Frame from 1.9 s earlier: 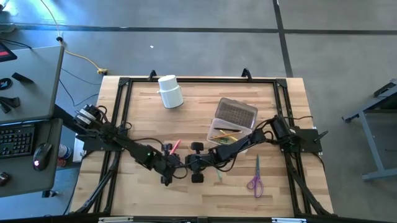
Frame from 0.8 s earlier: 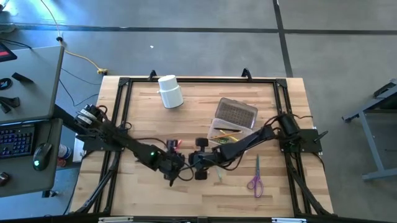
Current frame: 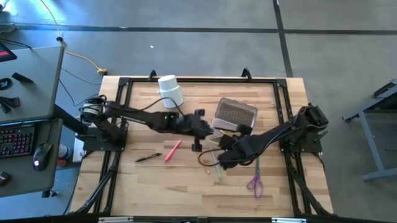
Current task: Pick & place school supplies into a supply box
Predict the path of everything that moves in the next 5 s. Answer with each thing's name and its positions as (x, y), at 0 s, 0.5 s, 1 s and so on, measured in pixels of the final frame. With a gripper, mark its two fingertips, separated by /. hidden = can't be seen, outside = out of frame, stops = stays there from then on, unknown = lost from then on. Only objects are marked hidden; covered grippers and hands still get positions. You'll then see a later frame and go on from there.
robot's left gripper: (214, 132)/(214, 135) (190, 124)/(190, 126) (159, 115)/(160, 117) (147, 123)/(148, 125) (147, 142)/(147, 143) (148, 157)/(148, 159) (142, 160)/(143, 162) (142, 159)/(142, 161) (142, 158)/(142, 160) (143, 155)/(143, 161) (145, 154)/(145, 158)
robot's right gripper: (230, 139)/(230, 139) (240, 146)/(241, 145) (229, 143)/(231, 140) (195, 155)/(195, 151) (201, 155)/(202, 150) stops

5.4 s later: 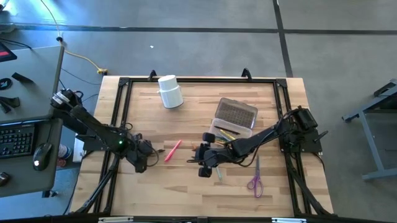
black pen: (152, 154) (166, 148) (203, 137) hidden hidden hidden hidden (216, 142) stops
robot's left gripper: (149, 154)/(149, 155) (164, 149)/(164, 151) (200, 137)/(200, 139) (221, 133)/(221, 135) (225, 130)/(225, 132) (228, 132)/(226, 138) (218, 134)/(216, 140) (202, 134)/(201, 138) (181, 129)/(181, 133) (152, 140)/(152, 142) (164, 160)/(164, 163)
robot's right gripper: (192, 157)/(193, 152) (191, 154)/(192, 149) (215, 139)/(217, 134) (225, 131)/(228, 126) (226, 131)/(229, 126) (227, 131)/(229, 127) (227, 134)/(229, 130) (226, 134)/(229, 129) (225, 136)/(228, 131) (226, 140)/(228, 135) (224, 132)/(227, 128)

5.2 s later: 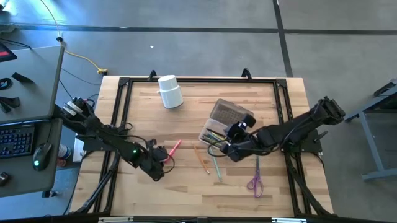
pink pen: (173, 151) (172, 151) (174, 152) (186, 147) (197, 143) (216, 137) (219, 134) (219, 133) stops
robot's left gripper: (165, 156)/(166, 162) (166, 153)/(170, 161) (167, 152)/(169, 155) (172, 153)/(173, 155) (189, 145)/(190, 147) (211, 135)/(210, 138) (217, 133)/(216, 136) (215, 129)/(214, 136) (194, 125)/(193, 134) (164, 115)/(165, 125) (148, 127)/(152, 135)
robot's right gripper: (224, 128)/(227, 124) (223, 128)/(226, 124) (223, 128)/(225, 124) (223, 128)/(225, 124) (223, 128)/(226, 124) (226, 129)/(229, 125) (226, 130)/(229, 126) (226, 131)/(229, 127) (226, 131)/(229, 127) (226, 136)/(228, 132) (211, 153)/(214, 149)

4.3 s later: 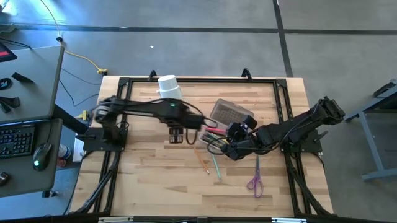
robot's left gripper: (177, 118)/(177, 128) (149, 119)/(153, 127) (149, 127)/(153, 135) (152, 128)/(155, 136) stops
robot's right gripper: (226, 132)/(229, 128) (220, 143)/(223, 139) (207, 172)/(209, 168) (215, 171)/(218, 167) (214, 166)/(217, 163) (214, 163)/(216, 160) (215, 163)/(215, 163) (215, 151)/(216, 150) (218, 139)/(219, 139) (215, 143)/(216, 140) (199, 156)/(200, 153)

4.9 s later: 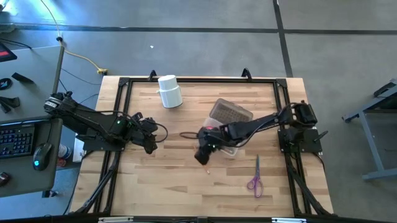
robot's right gripper: (198, 149)/(200, 146) (196, 165)/(197, 161) (204, 159)/(206, 156) (201, 165)/(203, 162) (204, 163)/(207, 160) (204, 165)/(206, 162) (205, 165)/(207, 162) (198, 166)/(200, 163) (200, 165)/(201, 161) (217, 154)/(219, 150) (220, 150)/(222, 147)

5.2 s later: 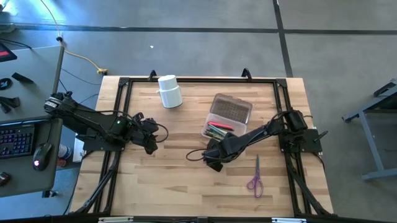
clear plastic supply box: (227, 120) (227, 120) (227, 120) (227, 120) (227, 119) (226, 121) (228, 129) stops
yellow pen: (224, 132) (224, 132) (224, 132) hidden hidden hidden hidden hidden (226, 140) stops
black pen: (217, 135) (217, 135) (217, 135) (217, 135) hidden hidden hidden hidden (217, 146) stops
teal pencil: (221, 133) (221, 133) (221, 133) (221, 133) hidden hidden hidden hidden (222, 143) stops
robot's right gripper: (219, 152)/(221, 149) (219, 153)/(221, 150) (219, 153)/(219, 153) (224, 138)/(224, 138) (229, 135)/(229, 134) (223, 136)/(225, 133) (231, 140)/(233, 137) (248, 176)/(251, 173) (260, 185)/(262, 183) (261, 186)/(264, 184) (265, 185)/(268, 184)

